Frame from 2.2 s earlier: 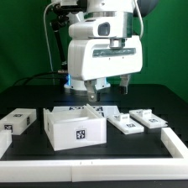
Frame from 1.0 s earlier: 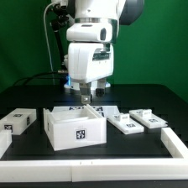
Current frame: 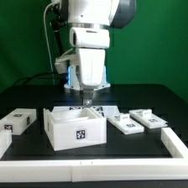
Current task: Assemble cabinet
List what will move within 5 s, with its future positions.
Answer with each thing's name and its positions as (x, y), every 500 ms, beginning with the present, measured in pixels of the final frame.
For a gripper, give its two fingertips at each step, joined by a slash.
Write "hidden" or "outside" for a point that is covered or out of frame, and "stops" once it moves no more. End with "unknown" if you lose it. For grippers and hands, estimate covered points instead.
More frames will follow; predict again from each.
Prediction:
white cabinet body: (75, 127) (75, 127) (75, 127) (75, 127) (75, 127) (75, 127) (74, 127) (72, 128) (84, 133) (95, 138) (109, 142)
gripper: (87, 106)/(83, 99) (84, 104)/(78, 96) (77, 108)/(71, 99) (76, 111)/(71, 100) (75, 117)/(71, 104) (76, 121)/(72, 109) (74, 116)/(73, 114) (74, 115)/(73, 114) (78, 117)/(78, 116) (98, 125)/(98, 124) (121, 130)/(120, 129)

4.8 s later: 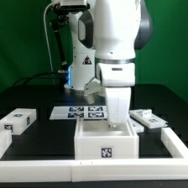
white cabinet body: (106, 142) (112, 143) (133, 144) (142, 144) stops
gripper: (115, 129)/(115, 129) (119, 130)/(119, 129) (137, 132)/(137, 131) (145, 132)/(144, 131) (144, 134)/(142, 130) (146, 132)/(139, 121) (143, 111)/(135, 102) (145, 109)/(138, 101) (151, 110)/(139, 103) (155, 110)/(142, 104) (154, 113)/(140, 106)

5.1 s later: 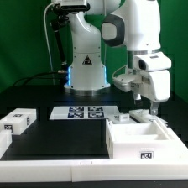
white cabinet door with handle: (148, 119) (148, 119) (147, 118) (144, 114) (141, 110) (138, 109) (135, 111) (136, 110) (137, 110) (139, 110) (139, 110)
gripper: (153, 115)/(140, 107) (151, 118)/(141, 111) (147, 116)/(144, 114) (145, 115)/(144, 115) (140, 106)/(139, 105) (138, 108)/(138, 107) (134, 108)/(134, 107) (134, 107)/(134, 107) (136, 108)/(135, 107) (138, 107)/(138, 106) (138, 108)/(137, 107)

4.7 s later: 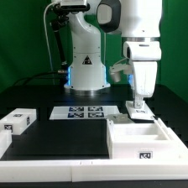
white cabinet body: (141, 144) (141, 144) (141, 144) (141, 144) (141, 144) (142, 144) (142, 144) (145, 144) stops
white cabinet door with handle: (139, 110) (139, 111) (140, 111) (141, 112) (142, 113) (144, 115) (147, 118) (149, 121) (149, 121) (152, 127) (156, 134)
gripper: (138, 107)/(138, 107) (138, 108)/(138, 107) (140, 109)/(139, 108) (140, 109)/(139, 108) (141, 111)/(141, 110) (141, 111)/(141, 110) (145, 115)/(145, 114) (148, 119)/(147, 118) (148, 119)/(147, 118) (151, 124)/(150, 123) (154, 130)/(154, 129)

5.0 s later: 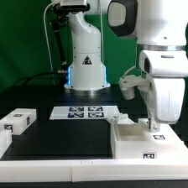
gripper: (154, 130)/(154, 129) (156, 131)/(154, 128) (153, 125)/(145, 114) (136, 102)/(130, 94) (132, 106)/(123, 99) (135, 108)/(120, 102) (135, 109)/(119, 103) (133, 117)/(117, 109) (132, 124)/(116, 114) (126, 122)/(120, 118) (123, 121)/(122, 120)

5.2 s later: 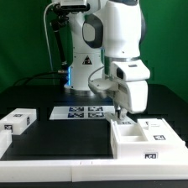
white cabinet door with handle: (122, 121) (117, 110) (116, 106) (117, 105) (123, 106) (123, 110) (123, 111) (123, 115) (123, 116) stops
gripper: (121, 119)/(120, 118) (117, 106)/(116, 105) (117, 103)/(116, 102) (116, 102)/(116, 101) (124, 103)/(124, 102) (123, 108)/(123, 107) (123, 108)/(123, 107) (123, 111)/(123, 111) (122, 112)/(122, 111) stops

